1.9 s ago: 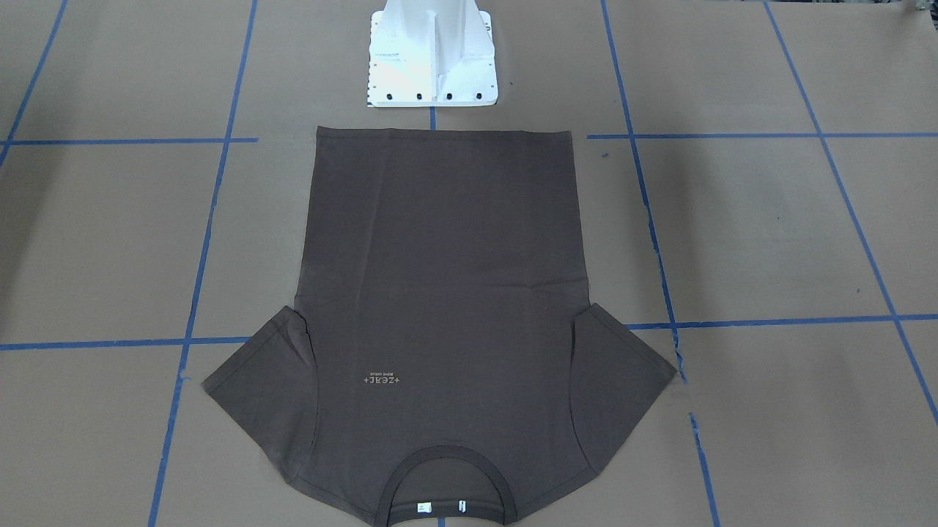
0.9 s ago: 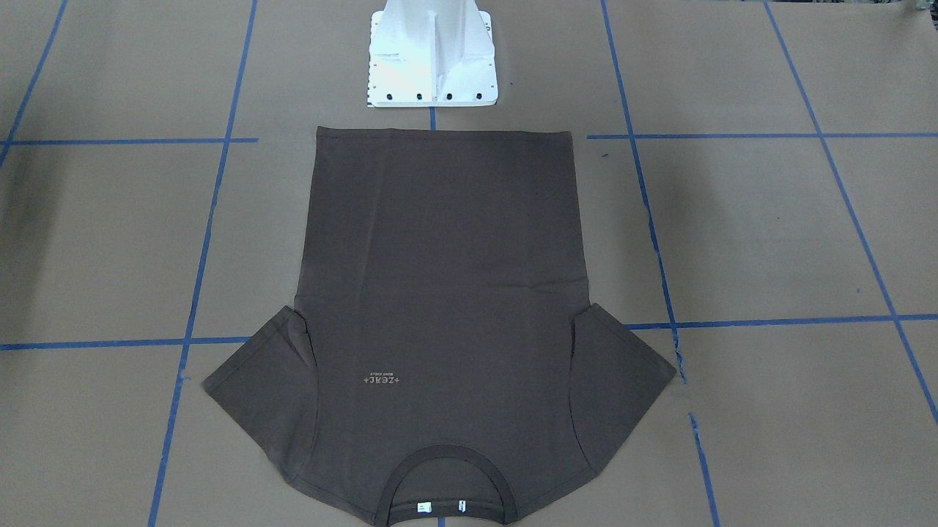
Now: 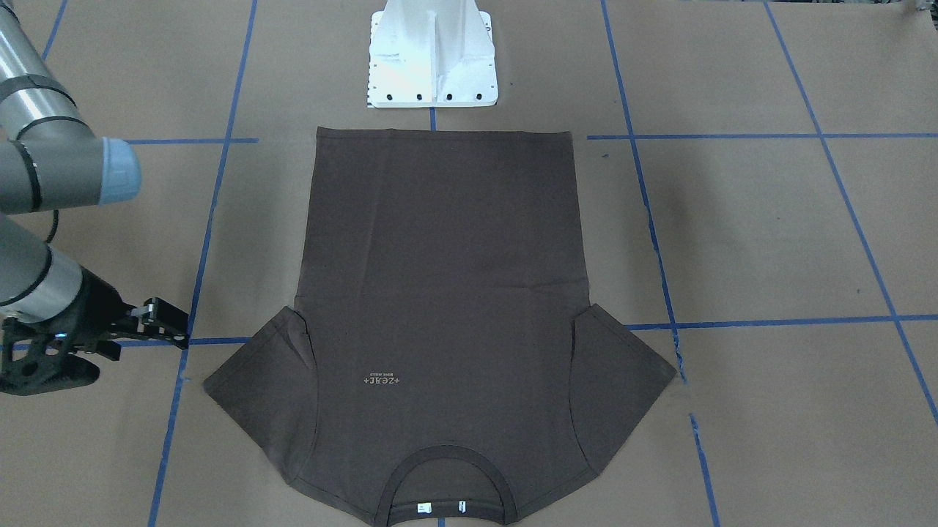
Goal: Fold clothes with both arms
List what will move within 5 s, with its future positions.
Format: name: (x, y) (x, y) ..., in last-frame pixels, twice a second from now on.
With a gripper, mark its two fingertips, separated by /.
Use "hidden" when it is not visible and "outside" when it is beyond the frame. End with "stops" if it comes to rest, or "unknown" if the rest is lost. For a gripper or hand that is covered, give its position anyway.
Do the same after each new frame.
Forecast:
robot's left gripper: outside outside outside outside outside outside outside outside outside outside outside/(886, 291)
robot's right gripper: (186, 347)/(123, 358) (242, 378)/(184, 384) (240, 379)/(184, 383) (238, 381)/(183, 384) (239, 380)/(186, 383) (228, 383)/(204, 384) (226, 384)/(220, 384) (282, 377)/(280, 377) (381, 377)/(380, 378) (408, 372)/(380, 382) (389, 343)/(329, 358)

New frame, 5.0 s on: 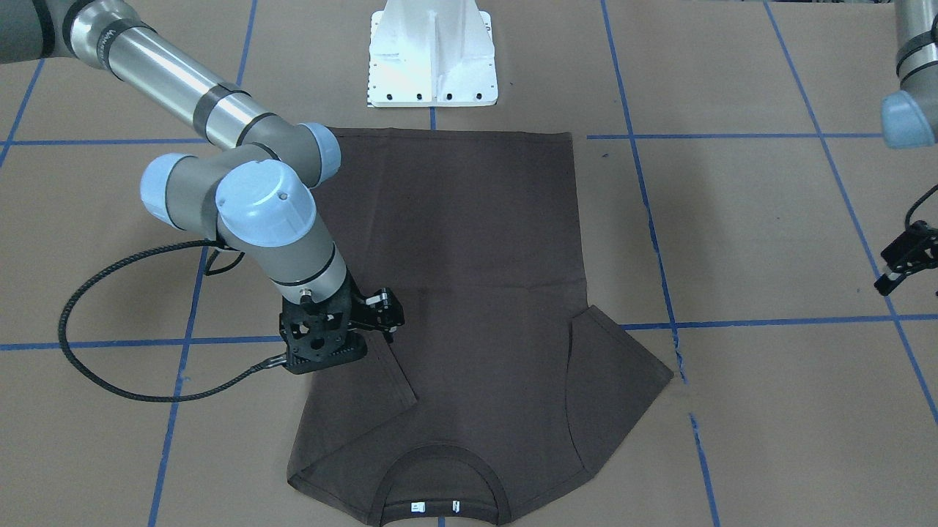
robot's left gripper: outside/(889, 290) (807, 324)/(757, 326) (713, 346)/(665, 354) (698, 370)/(651, 380) (688, 371)/(641, 381) (680, 374)/(642, 383) (670, 379)/(648, 384) (662, 379)/(647, 383) (640, 381)/(639, 382) (558, 388)/(557, 388) (500, 385)/(499, 386)
robot's right gripper: (390, 343)/(331, 359) (297, 301)/(232, 313) (252, 294)/(185, 306) (248, 295)/(181, 307) (249, 296)/(182, 307) (249, 296)/(182, 307) (248, 297)/(181, 308) (246, 300)/(179, 310) stops

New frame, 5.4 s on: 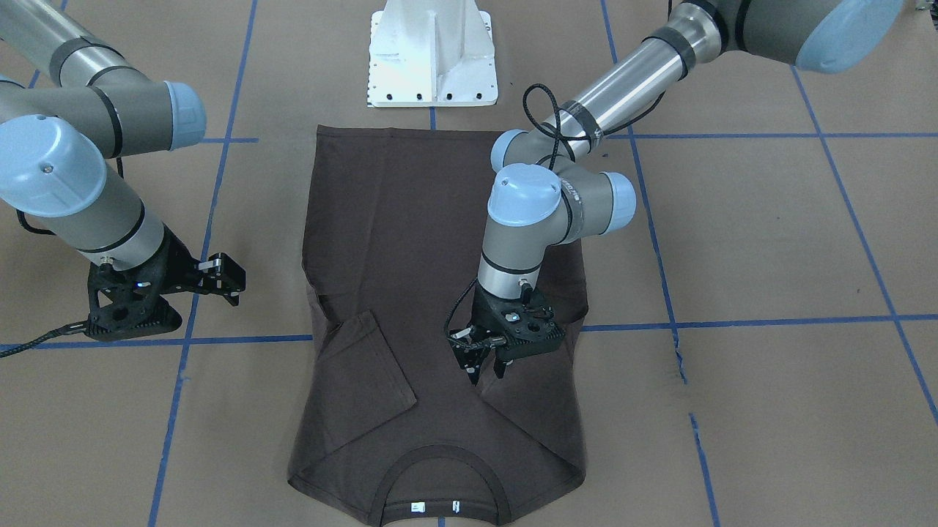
robot's left gripper: (495, 377)/(476, 381) (521, 332)/(469, 338) (566, 282)/(512, 282) (572, 276)/(518, 275) (572, 276)/(519, 275) (573, 276)/(519, 275) (573, 276)/(520, 276) (574, 276)/(520, 276) (572, 239)/(522, 240) (554, 146)/(515, 156) (569, 127)/(533, 140)
robot's right gripper: (234, 303)/(169, 313) (263, 273)/(204, 278) (314, 195)/(264, 195) (337, 147)/(293, 144) (340, 138)/(298, 134) (339, 140)/(303, 136) (333, 140)/(311, 137) (325, 136)/(324, 136) (329, 133)/(328, 133) (335, 122)/(334, 122) (335, 122)/(334, 122)

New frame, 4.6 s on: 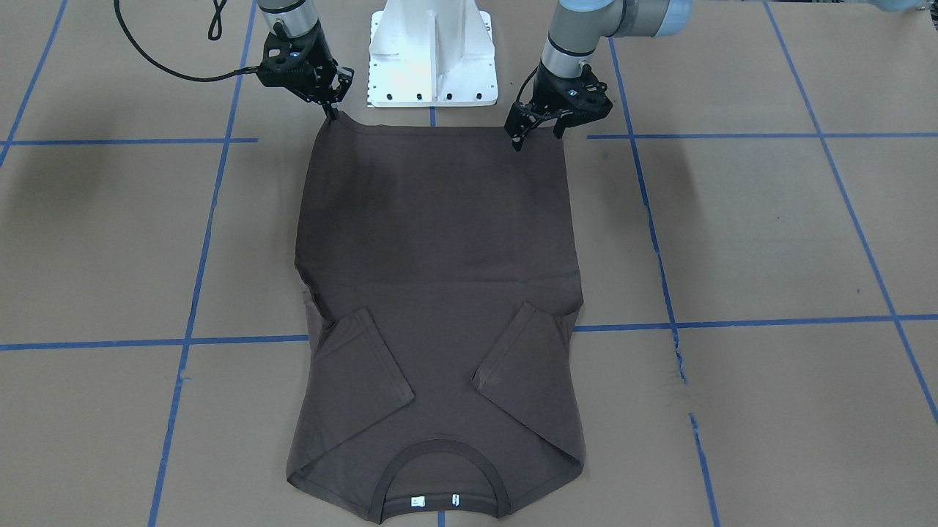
dark brown T-shirt: (438, 322) (438, 322) (438, 322) (440, 318) (441, 316) (441, 311) (441, 276) (441, 254) (442, 268) (444, 282) (445, 298)
robot's left gripper: (555, 139)/(517, 150) (571, 126)/(536, 139) (573, 126)/(540, 138) (564, 130)/(544, 137) (559, 128)/(547, 133) (552, 120)/(552, 121) (553, 107)/(552, 108) (556, 48)/(555, 49) (553, 53)/(552, 53) (567, 114)/(566, 114) (591, 197)/(590, 197)
robot's right gripper: (335, 121)/(334, 121) (335, 122)/(334, 122) (335, 123)/(334, 123) (334, 124)/(333, 124) (334, 123)/(333, 123) (333, 122)/(332, 122) (334, 100)/(333, 100) (319, 52)/(318, 52) (313, 74)/(312, 74) (301, 143)/(300, 143) (302, 239)/(301, 239)

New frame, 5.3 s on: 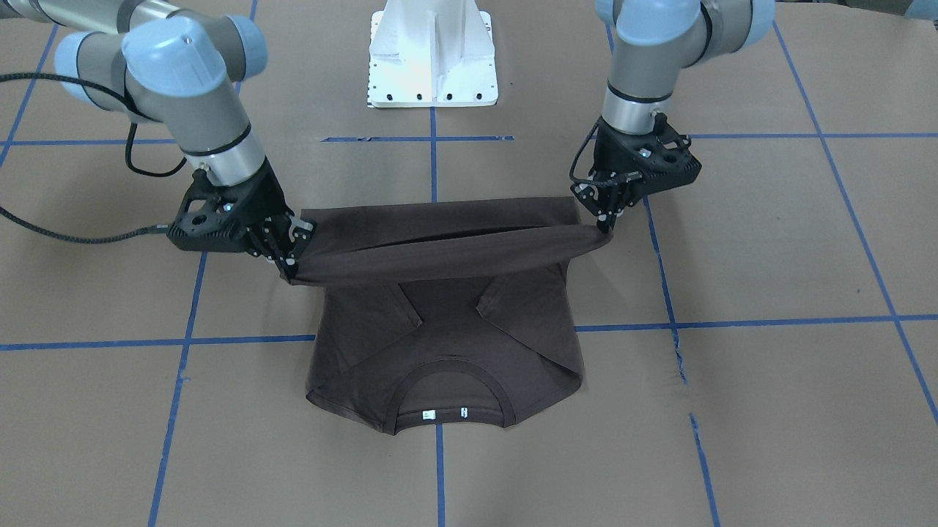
robot's left gripper: (604, 231)/(603, 231) (613, 283)/(612, 284) (611, 322)/(610, 322) (618, 342)/(617, 342) (616, 344)/(615, 344) (613, 344)/(611, 345) (624, 341)/(590, 355) (631, 334)/(580, 355) stops
robot's right gripper: (293, 279)/(291, 279) (295, 336)/(293, 336) (300, 350)/(299, 350) (299, 372)/(297, 372) (297, 386)/(296, 386) (303, 383)/(301, 383) (317, 373)/(283, 370) (328, 293)/(277, 294) (336, 264)/(292, 265) (328, 262)/(309, 263) (314, 256)/(313, 256)

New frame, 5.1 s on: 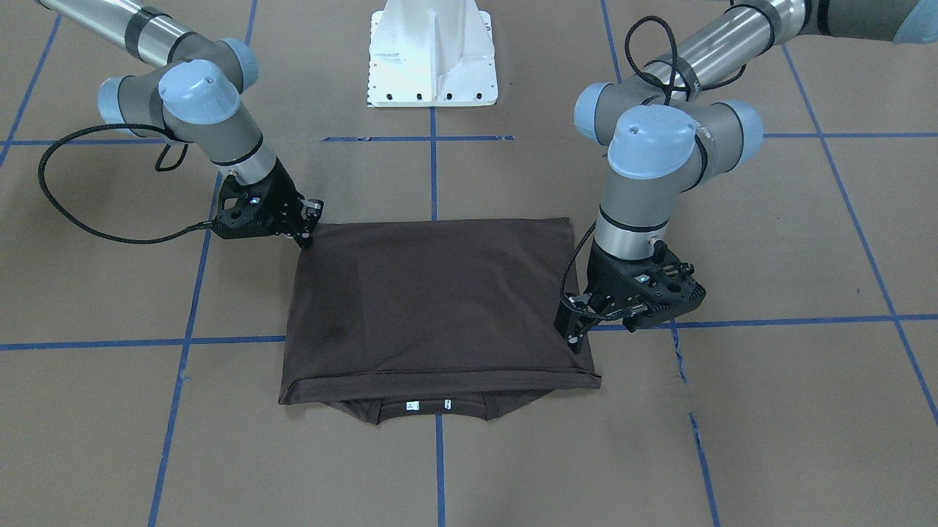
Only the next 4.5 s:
dark brown T-shirt: (437, 315) (404, 273) (372, 231) (349, 202) (349, 202) (349, 202) (354, 206) (368, 219) (398, 250) (428, 282)
robot's left gripper: (626, 331)/(575, 350) (621, 328)/(570, 346) (599, 307)/(549, 323) (548, 218)/(506, 235) (513, 173)/(479, 191) (503, 175)/(481, 187) (491, 180)/(490, 180) (513, 210)/(513, 210) (566, 293)/(566, 293) (551, 380)/(551, 380)
robot's right gripper: (308, 247)/(307, 247) (292, 151)/(291, 151) (291, 82)/(281, 86) (304, 83)/(266, 101) (310, 98)/(268, 121) (312, 105)/(269, 128) (310, 108)/(267, 130) (309, 110)/(266, 132) (308, 112)/(264, 134) (307, 118)/(264, 139)

